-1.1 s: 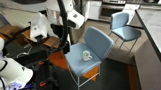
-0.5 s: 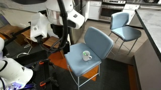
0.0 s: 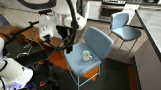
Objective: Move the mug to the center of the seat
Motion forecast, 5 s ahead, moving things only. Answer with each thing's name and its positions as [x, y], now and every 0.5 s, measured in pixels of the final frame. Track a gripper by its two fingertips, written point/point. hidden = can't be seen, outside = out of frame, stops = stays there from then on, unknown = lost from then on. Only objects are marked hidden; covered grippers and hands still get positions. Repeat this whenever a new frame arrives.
white mug: [87, 56] [87, 56] [87, 56] [87, 56] [87, 56] [87, 56] [87, 56] [87, 56] [87, 56] [85, 55] [82, 55]
gripper: [69, 53]/[65, 43] [75, 50]/[74, 42] [78, 55]/[79, 48] [80, 57]/[81, 51] [84, 58]/[84, 52] [86, 59]/[87, 53] [86, 59]/[87, 55] [87, 58]/[87, 57] [87, 58]/[87, 57] [85, 56]/[85, 55] [79, 54]/[79, 54]

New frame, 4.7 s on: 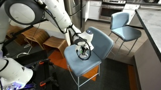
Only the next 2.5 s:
white mug: [84, 55] [81, 55] [78, 55] [76, 55] stops
gripper: [83, 55]/[83, 54] [78, 55]/[78, 54] [76, 56]/[76, 55] [76, 56]/[76, 55] [76, 57]/[76, 54] [76, 56]/[75, 50]

